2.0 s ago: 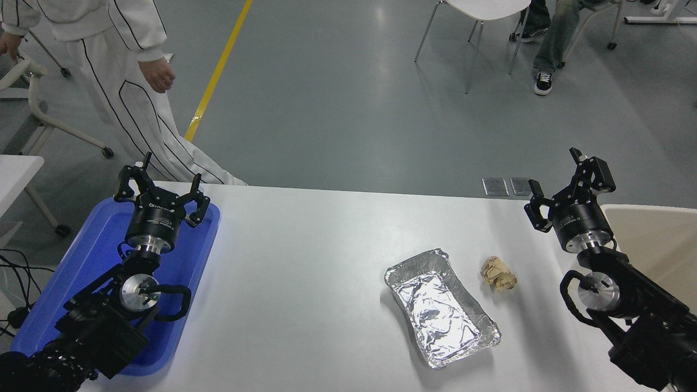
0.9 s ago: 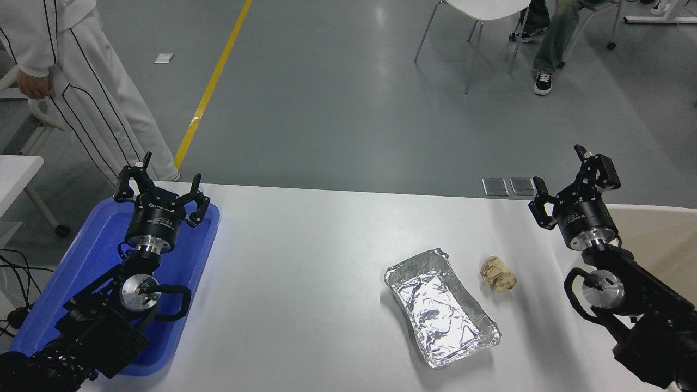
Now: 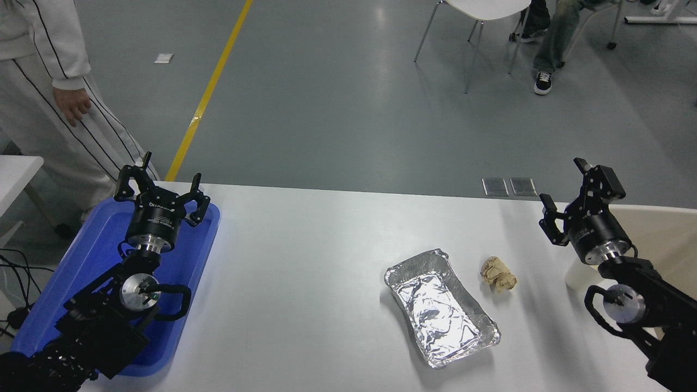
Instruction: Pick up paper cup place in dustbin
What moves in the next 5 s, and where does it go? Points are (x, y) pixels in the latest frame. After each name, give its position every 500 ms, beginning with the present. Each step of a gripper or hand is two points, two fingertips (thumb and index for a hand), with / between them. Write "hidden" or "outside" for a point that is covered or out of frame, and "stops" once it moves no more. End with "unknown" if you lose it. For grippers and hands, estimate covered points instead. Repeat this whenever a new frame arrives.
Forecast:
human hand on the right: (89, 106)/(85, 114) (87, 95)/(83, 104) (86, 89)/(82, 97) (32, 95)/(27, 103) outside outside outside outside outside outside outside
robot's right gripper: (572, 162)/(542, 194) (548, 182)/(541, 218) (562, 202)/(574, 236) (581, 215)/(605, 247) (578, 210)/(616, 237) (579, 185)/(631, 193) (555, 170)/(609, 169) (543, 174)/(596, 171) (587, 199)/(644, 200) (605, 223)/(660, 231) (601, 232)/(650, 239)

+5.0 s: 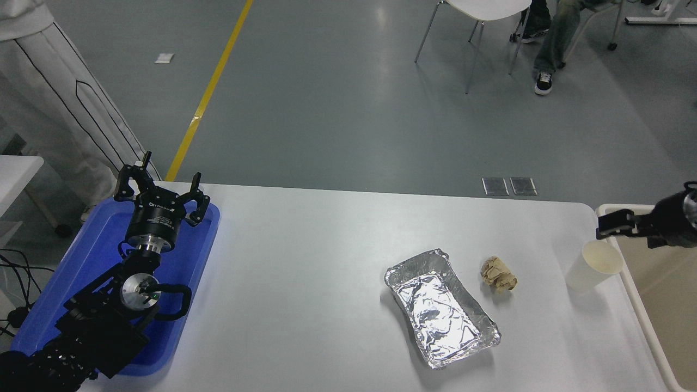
white paper cup: (594, 266) (594, 266) (594, 266) (594, 266) (600, 267) (600, 272) (603, 262) (620, 234) (647, 183) (672, 172) (696, 174)
robot's right gripper: (601, 234)/(650, 242) (600, 249)/(647, 256) (597, 251)/(642, 258) (609, 261)/(624, 263) (621, 272)/(621, 272) (622, 274)/(622, 274) (623, 265)/(623, 265) (645, 240)/(645, 240) (681, 180)/(681, 180) outside outside

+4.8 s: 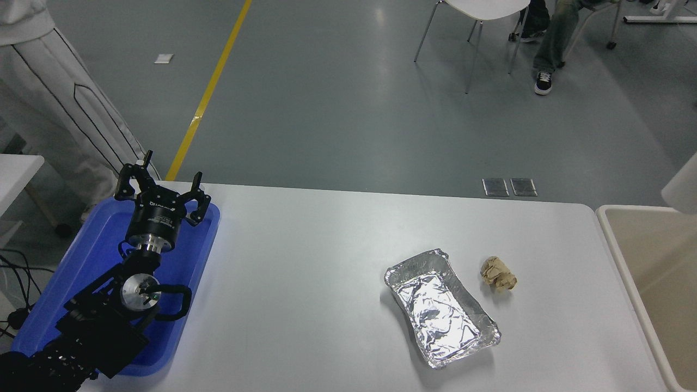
robot's right gripper: outside outside outside outside outside outside outside outside outside outside (685, 256)/outside

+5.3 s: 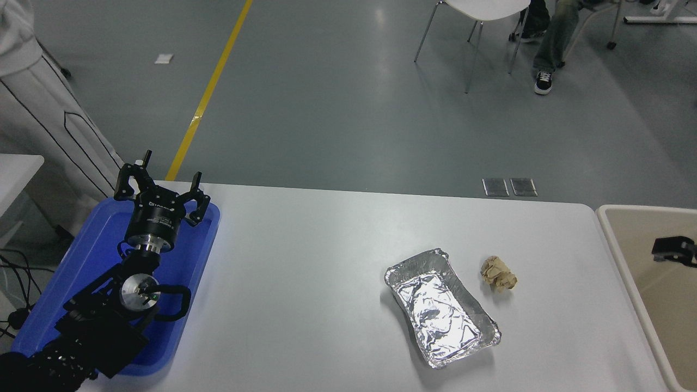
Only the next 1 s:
robot's right gripper: (665, 258)/outside (630, 239)/(694, 252) (584, 189)/(648, 193)

